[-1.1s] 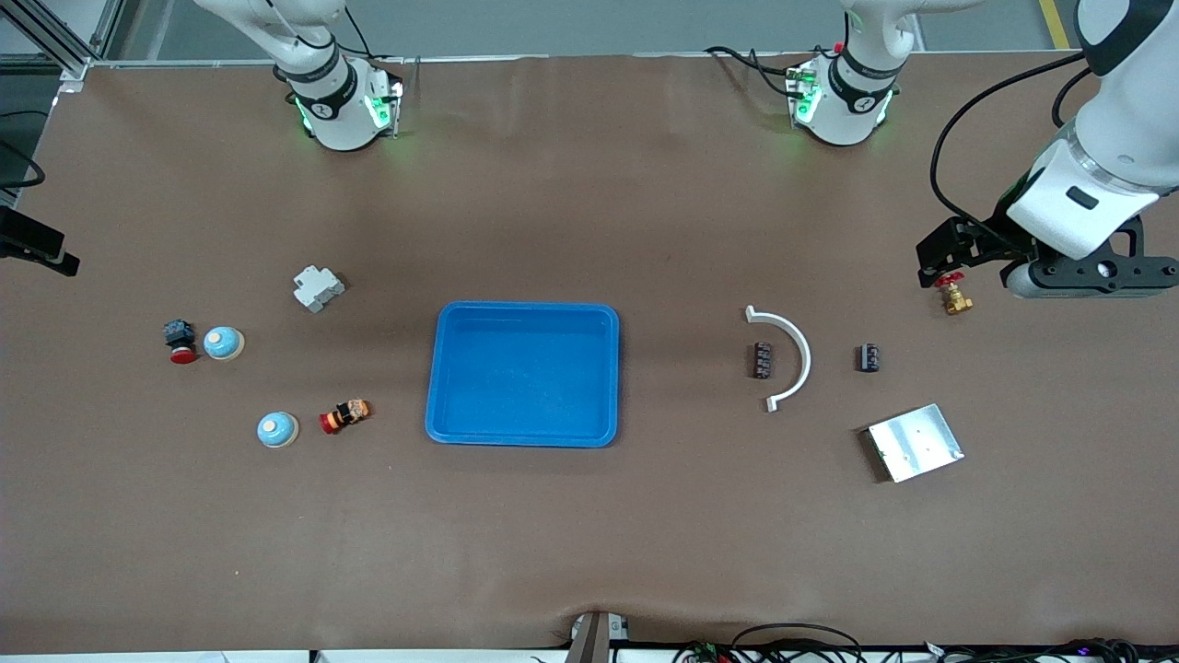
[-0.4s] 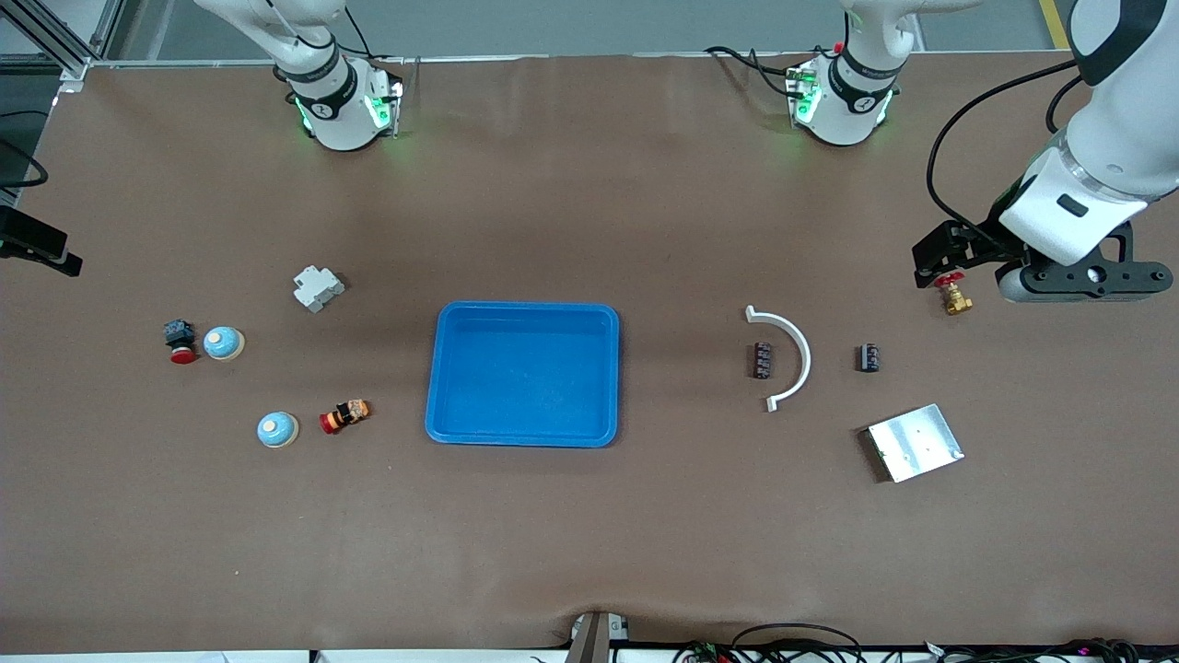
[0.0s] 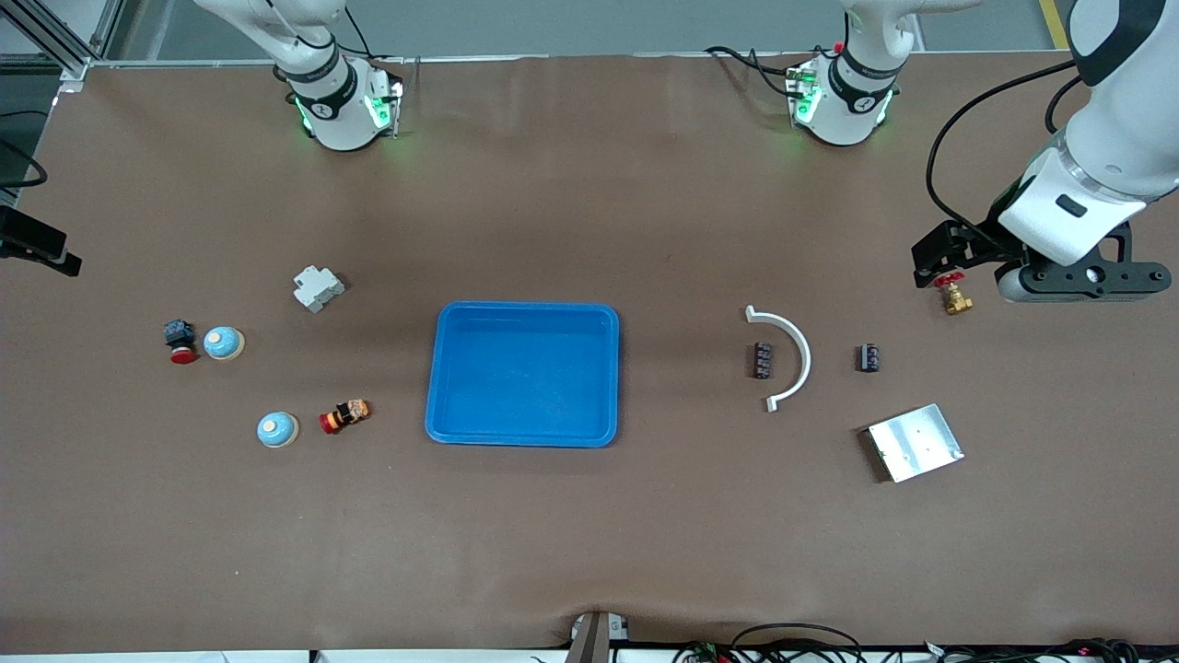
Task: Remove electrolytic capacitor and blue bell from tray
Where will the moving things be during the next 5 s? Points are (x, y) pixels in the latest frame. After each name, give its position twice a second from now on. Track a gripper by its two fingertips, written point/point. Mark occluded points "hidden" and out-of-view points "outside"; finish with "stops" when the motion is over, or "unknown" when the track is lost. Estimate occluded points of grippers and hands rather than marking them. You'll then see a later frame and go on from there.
robot's left gripper: (920, 282)/(994, 281) (920, 282)/(994, 281) (919, 281)/(993, 281) (916, 281)/(990, 281) (916, 281)/(989, 281) (911, 281)/(985, 281) (904, 280)/(977, 280) (878, 275)/(949, 278) (872, 261)/(943, 263) (869, 261)/(939, 263) (854, 264)/(920, 266)

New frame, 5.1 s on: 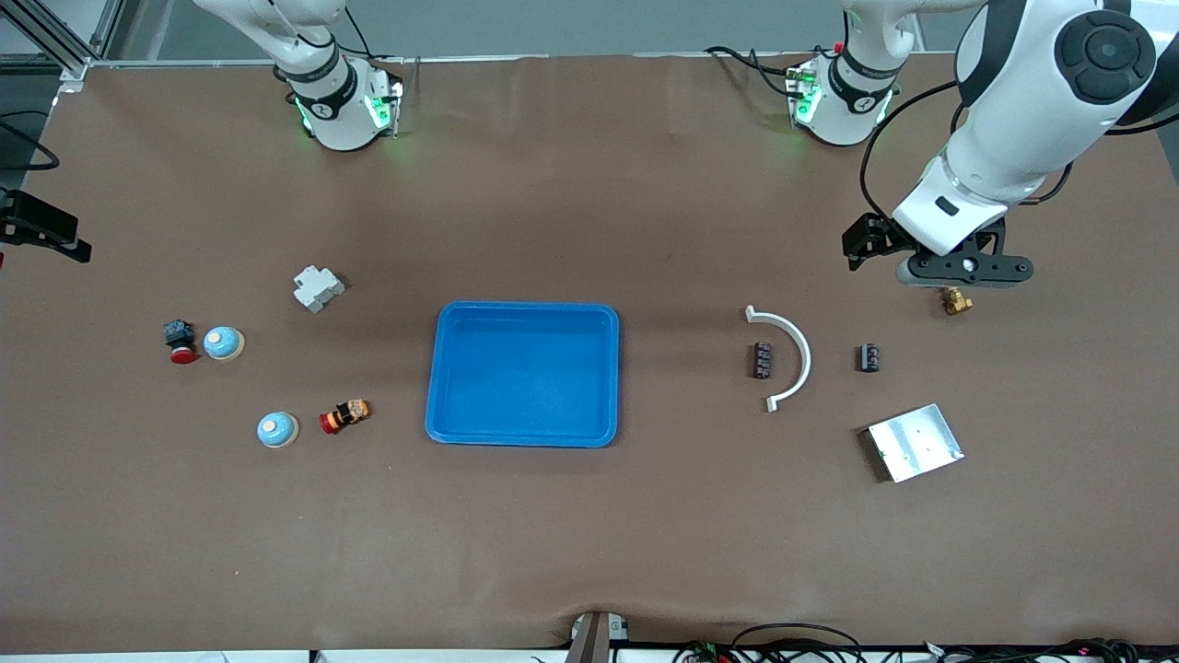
robot's left gripper: (853, 265)/(919, 268) (850, 272)/(916, 275) (843, 278)/(907, 281) (836, 278)/(900, 281) (816, 271)/(880, 277) (799, 281)/(862, 288) (766, 302)/(825, 310) (742, 306)/(798, 313) (745, 312)/(802, 318) (776, 293)/(841, 298) (807, 265)/(880, 272)

